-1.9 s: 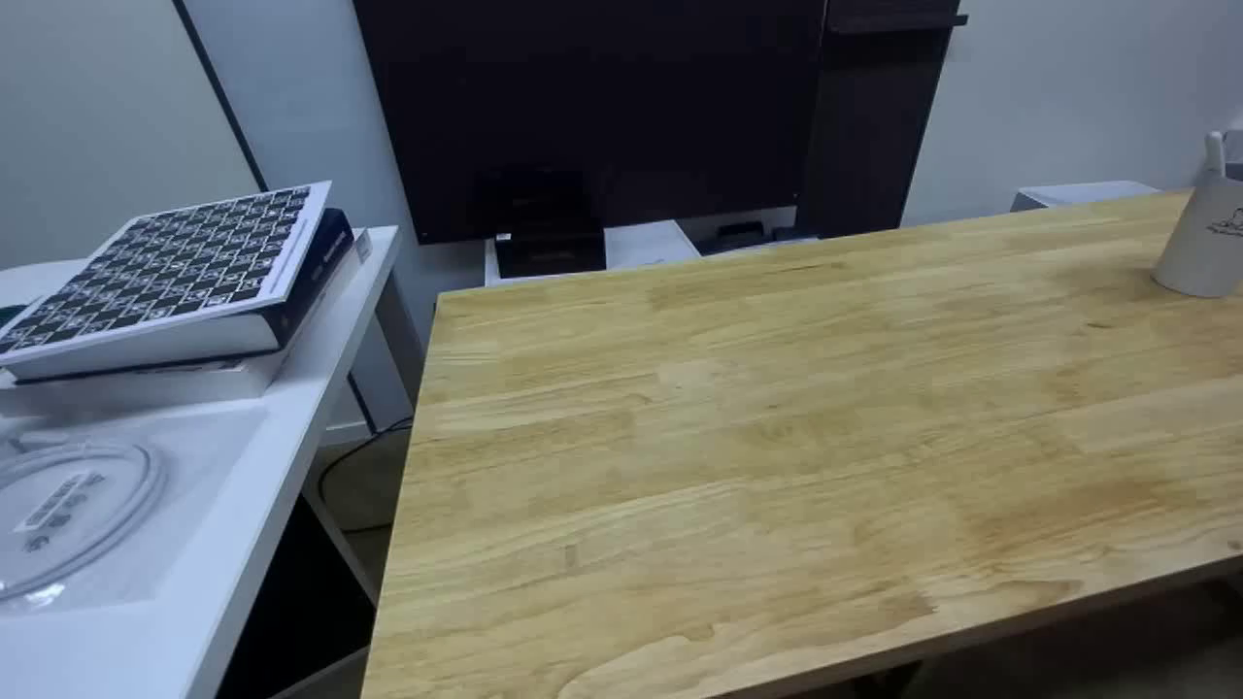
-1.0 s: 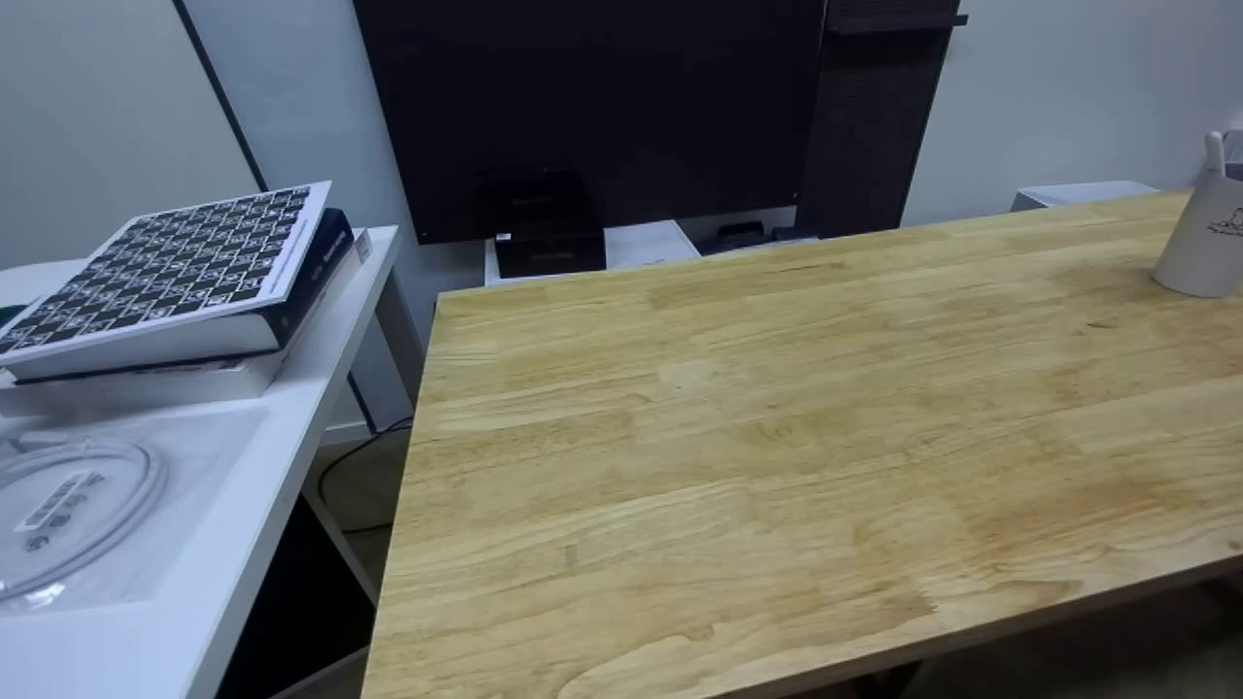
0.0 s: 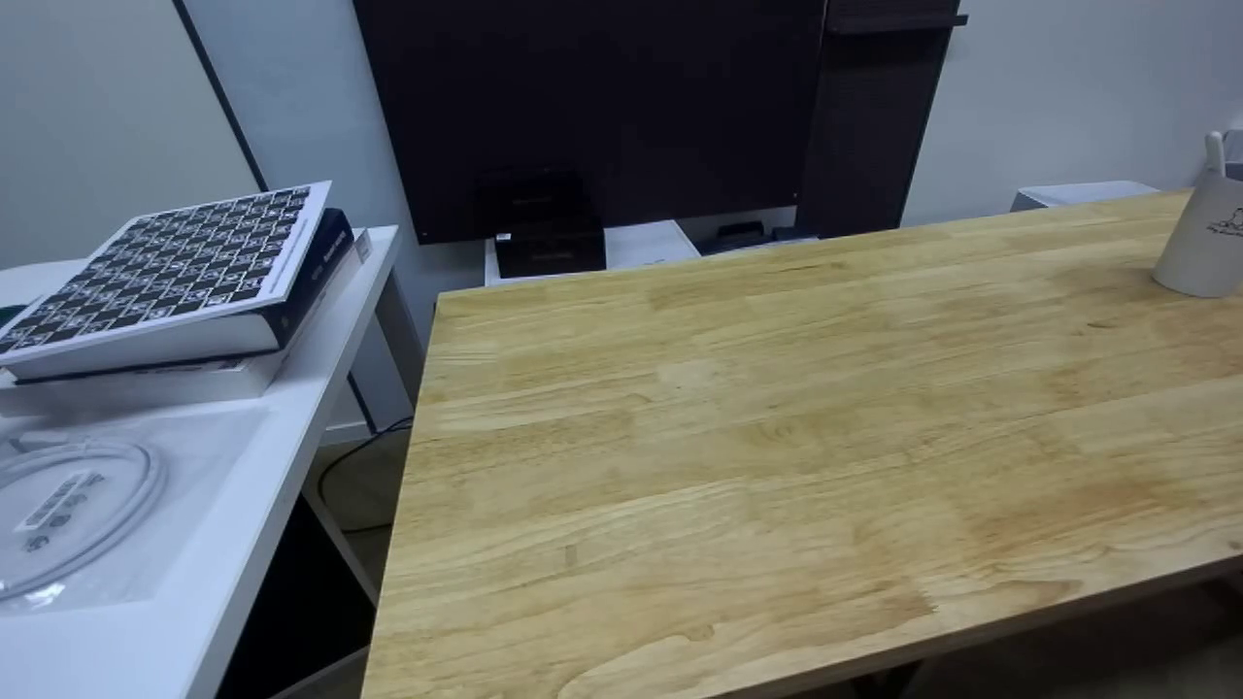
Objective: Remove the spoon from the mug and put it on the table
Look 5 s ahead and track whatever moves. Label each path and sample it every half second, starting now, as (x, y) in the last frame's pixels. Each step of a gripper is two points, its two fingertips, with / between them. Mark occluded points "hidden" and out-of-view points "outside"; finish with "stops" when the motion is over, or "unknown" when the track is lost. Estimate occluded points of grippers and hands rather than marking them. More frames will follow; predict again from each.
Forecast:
gripper: outside outside outside outside outside outside outside outside (1238, 116)/(1231, 150) outside (1239, 120)/(1233, 156)

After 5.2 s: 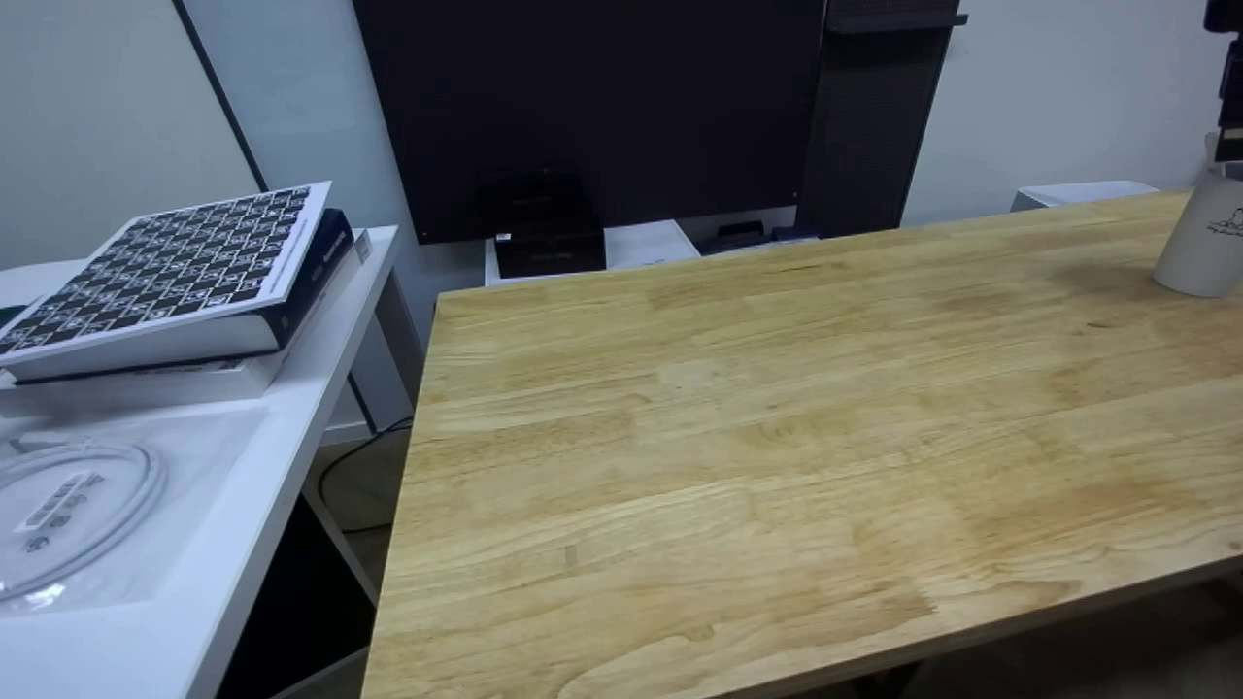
metal spoon with white handle: (1222, 204) (1222, 204) (1222, 204) (1222, 204) (1224, 204) (1225, 173) (1233, 115) (1219, 125) (1189, 190) (1160, 256) (1167, 310)
gripper: (1235, 121)/(1228, 158) (1228, 116)/(1219, 153) (1225, 118)/(1215, 154) (1219, 141)/(1215, 158) (1216, 150)/(1214, 156) (1205, 117)/(1203, 123) (1210, 51)/(1207, 57) outside (1126, 54)/(1127, 55) (1116, 168)/(1118, 165) (1145, 240)/(1147, 234)

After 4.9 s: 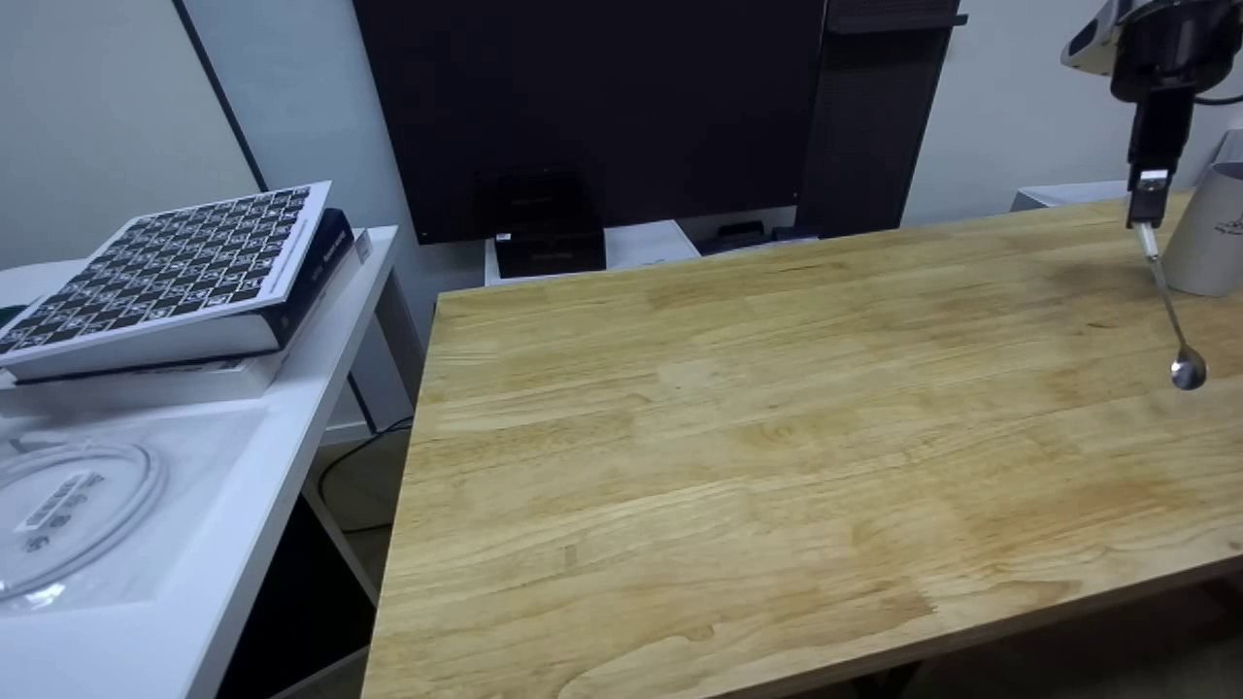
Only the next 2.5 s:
metal spoon with white handle: (1163, 303) (1177, 327) (1177, 334) (1149, 329) (1136, 315) (1125, 316)
gripper: (1142, 228)/(1144, 223) (1152, 256)/(1153, 251) (1149, 271)/(1148, 267) (1104, 275)/(1100, 273) (1062, 272)/(1049, 278) (1076, 258)/(1047, 277)

